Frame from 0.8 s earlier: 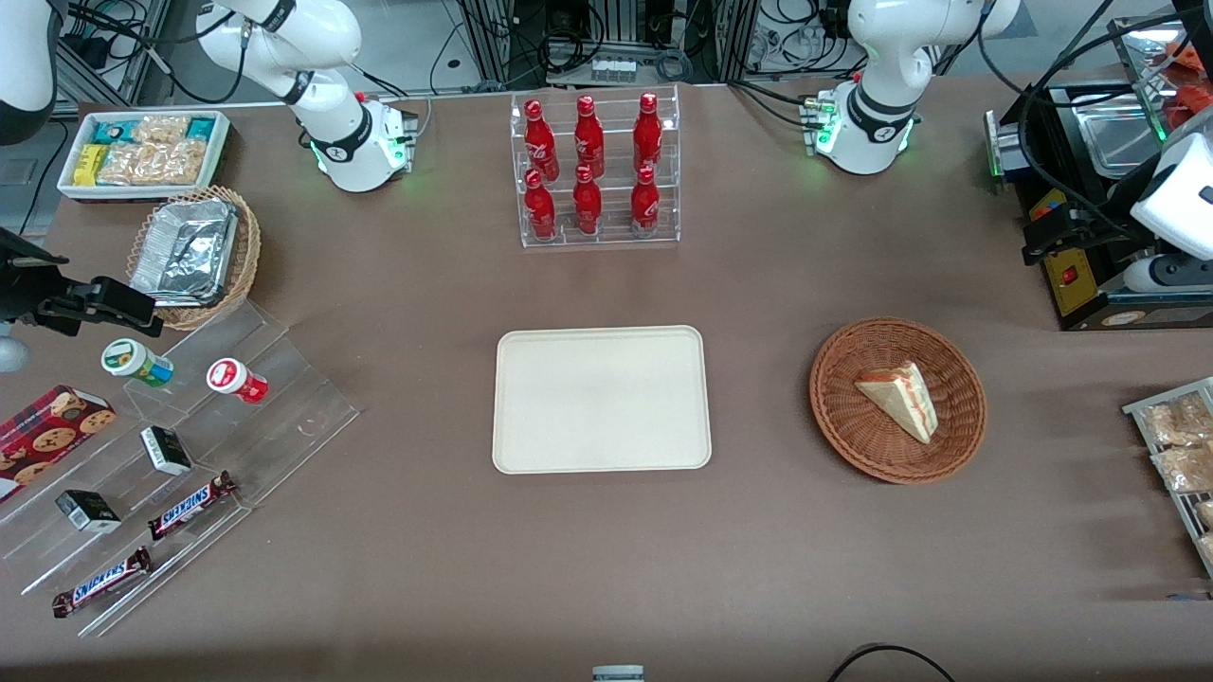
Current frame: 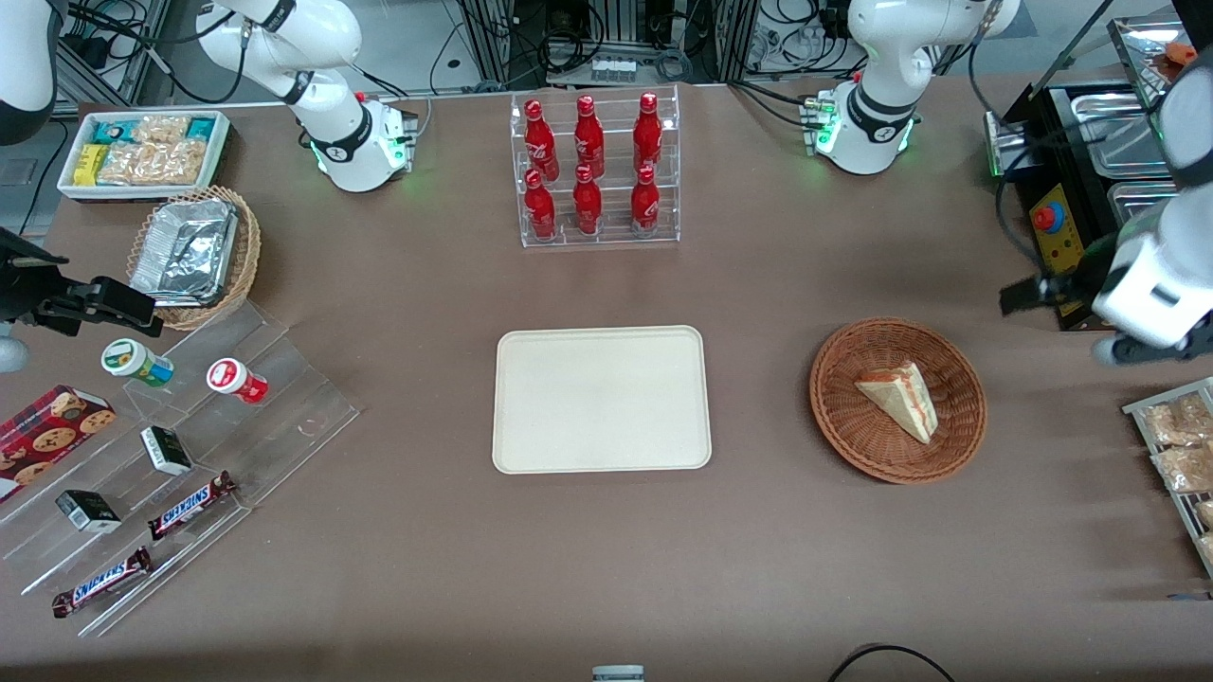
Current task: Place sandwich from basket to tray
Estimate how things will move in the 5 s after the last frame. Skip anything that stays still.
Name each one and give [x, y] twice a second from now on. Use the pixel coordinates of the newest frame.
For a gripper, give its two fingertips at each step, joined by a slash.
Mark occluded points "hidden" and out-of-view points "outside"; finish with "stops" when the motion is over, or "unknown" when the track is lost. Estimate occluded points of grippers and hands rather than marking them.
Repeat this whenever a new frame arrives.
triangular sandwich: [902, 400] [902, 400] [902, 400] [902, 400] [902, 400] [902, 400] [911, 377] [860, 362] [738, 365] [627, 381] [602, 393]
gripper: [1005, 308]/[1077, 297] [967, 377]/[1017, 346] [932, 381]/[968, 346] [912, 394]/[943, 359] [894, 402]/[924, 368] [891, 404]/[911, 381] [897, 383]/[907, 374] [868, 335]/[877, 331] [726, 327]/[736, 325] [621, 352]/[630, 351] [594, 372]/[603, 372]

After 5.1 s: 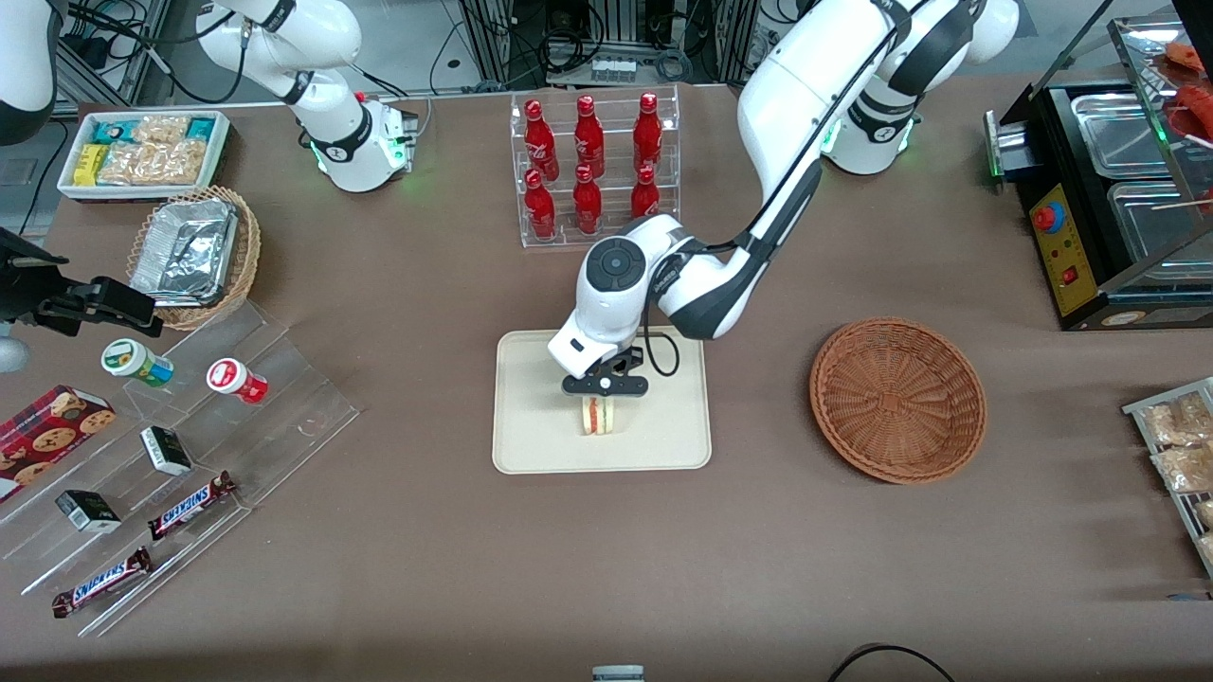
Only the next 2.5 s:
gripper: [594, 376]/[602, 376] [589, 381]/[613, 382] [592, 380]/[647, 373] [714, 334]/[778, 309] [908, 269]/[986, 254] [1039, 220]/[1123, 217]

